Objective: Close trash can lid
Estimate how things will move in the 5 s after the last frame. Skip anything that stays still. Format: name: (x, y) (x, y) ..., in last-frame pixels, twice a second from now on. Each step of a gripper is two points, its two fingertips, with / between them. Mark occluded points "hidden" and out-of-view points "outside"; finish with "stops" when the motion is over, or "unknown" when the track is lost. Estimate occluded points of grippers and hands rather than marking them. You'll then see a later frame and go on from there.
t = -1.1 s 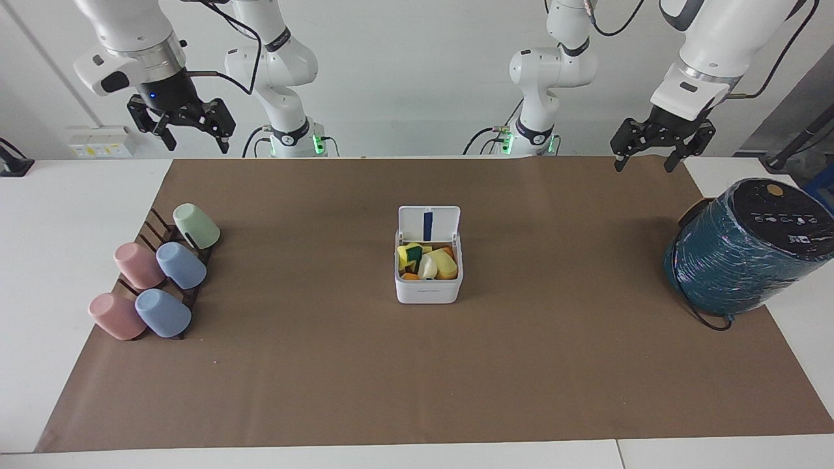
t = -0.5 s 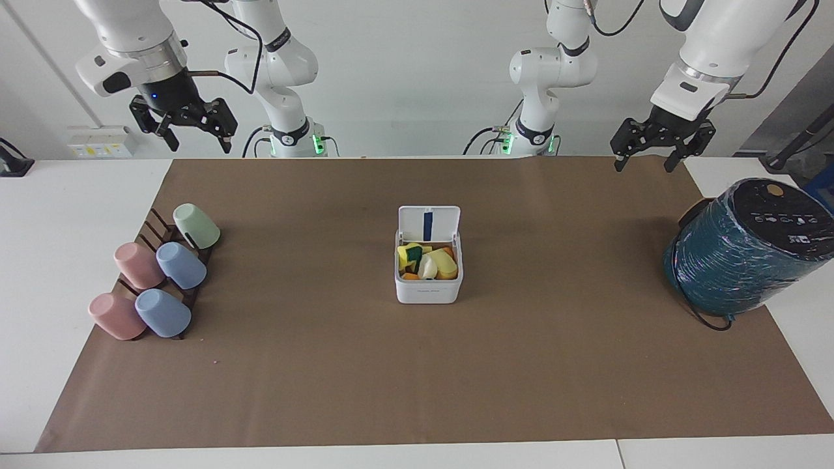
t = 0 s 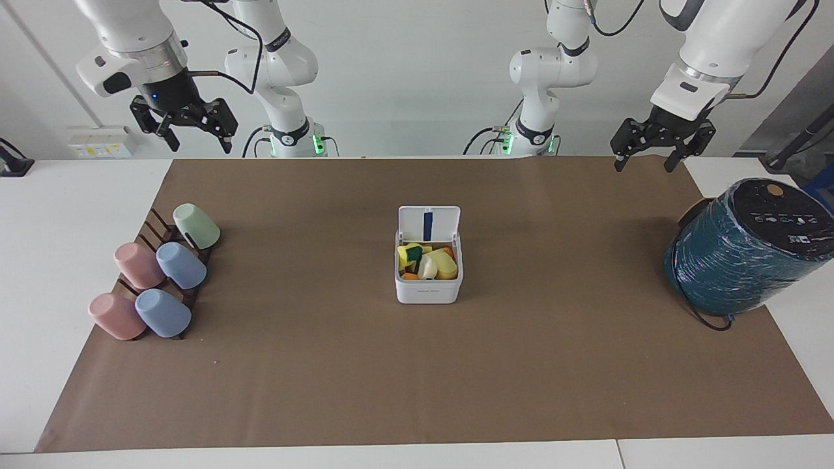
white trash can lid: (429, 224) (429, 224) (429, 224) (429, 224) (429, 224) (429, 227) (429, 235) (428, 250) stops
robot's left gripper: (620, 168)/(667, 167) (585, 165)/(633, 169) (489, 163)/(533, 169) (442, 161)/(483, 167) (422, 196)/(445, 198) (425, 216)/(426, 216) (430, 246)/(430, 246) (420, 274)/(421, 274) (423, 264)/(424, 264) (464, 224)/(464, 224) (534, 223)/(556, 223)

